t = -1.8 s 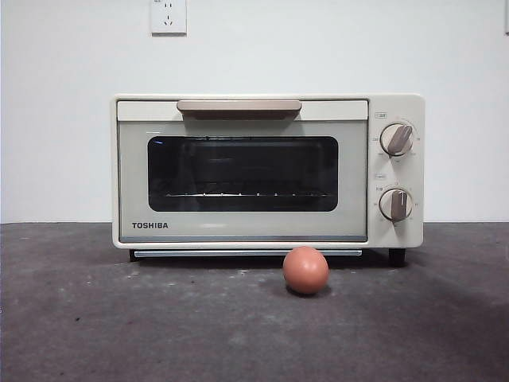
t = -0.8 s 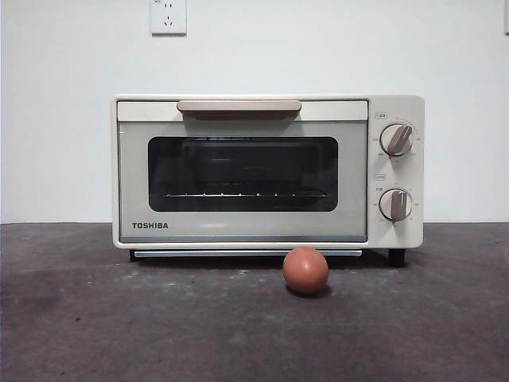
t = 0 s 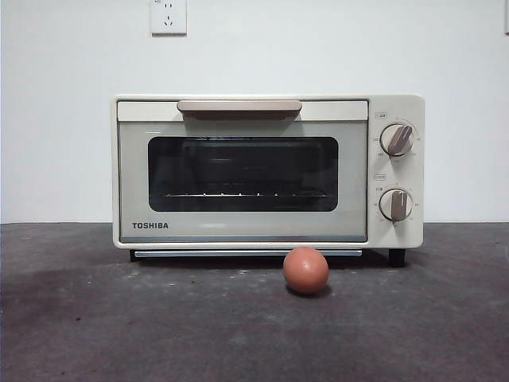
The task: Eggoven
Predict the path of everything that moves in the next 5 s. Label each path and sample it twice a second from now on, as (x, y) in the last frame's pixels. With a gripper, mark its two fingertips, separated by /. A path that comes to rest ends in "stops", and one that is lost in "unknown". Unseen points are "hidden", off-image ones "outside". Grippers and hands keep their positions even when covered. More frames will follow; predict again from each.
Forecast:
brown egg: (305, 270) (305, 270) (305, 270) (305, 270) (305, 270) (309, 270) (327, 174) hidden hidden hidden hidden
toaster oven door with glass window: (243, 170) (243, 170) (243, 170) (243, 170) (243, 170) (243, 170) (243, 170) (243, 170) (243, 170) (243, 171) (240, 186)
left gripper: outside outside outside outside outside outside (79, 13)/(84, 5) (134, 45)/(139, 38) (216, 92)/(220, 87) (223, 102)/(229, 99) (238, 148)/(245, 144)
right gripper: outside outside (349, 107)/(398, 140) (279, 210)/(334, 224) (275, 261)/(329, 268) (284, 280)/(330, 282) (300, 182)/(349, 185) outside outside outside outside

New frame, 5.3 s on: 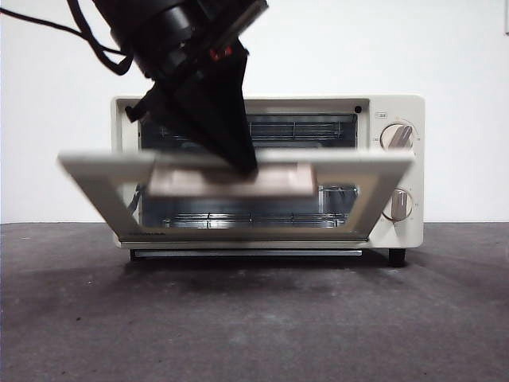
brown egg: hidden hidden (299, 84) (270, 169) (272, 184) (272, 184) (268, 186) stops
toaster oven door with glass window: (239, 195) (236, 262) stops
left gripper: (247, 176)/(255, 171) (250, 134)/(258, 128) (125, 11)/(132, 5) (41, 32)/(49, 24) (38, 32)/(48, 24) (38, 32)/(48, 24) (39, 31)/(49, 23) (42, 30)/(50, 21) (49, 56)/(57, 49) (57, 175)/(64, 168) (78, 261)/(85, 253)
right gripper: outside outside (273, 84)/(314, 104) (248, 172)/(284, 185) (252, 188)/(287, 199) (250, 186)/(287, 198) (244, 182)/(285, 195) (248, 168)/(291, 180) (264, 125)/(308, 139) outside outside

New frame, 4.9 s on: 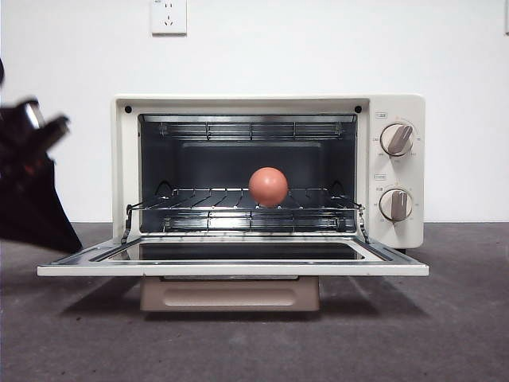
brown egg: (268, 187) (268, 187) (270, 182) (268, 172) (267, 178) stops
toaster oven door with glass window: (236, 262) (236, 262) (240, 245) (242, 190) (243, 171) stops
left gripper: (75, 254)/(82, 247) (92, 286)/(99, 279) (100, 272)/(106, 265) (116, 215)/(119, 210) (133, 142)/(135, 138) (134, 81)/(136, 76) (69, 56)/(73, 48) (2, 33)/(8, 25) (2, 32)/(7, 23) outside outside
right gripper: outside outside outside outside outside outside outside (435, 5)/(442, 10) (417, 2)/(427, 9) (412, 1)/(423, 7) (413, 1)/(423, 6)

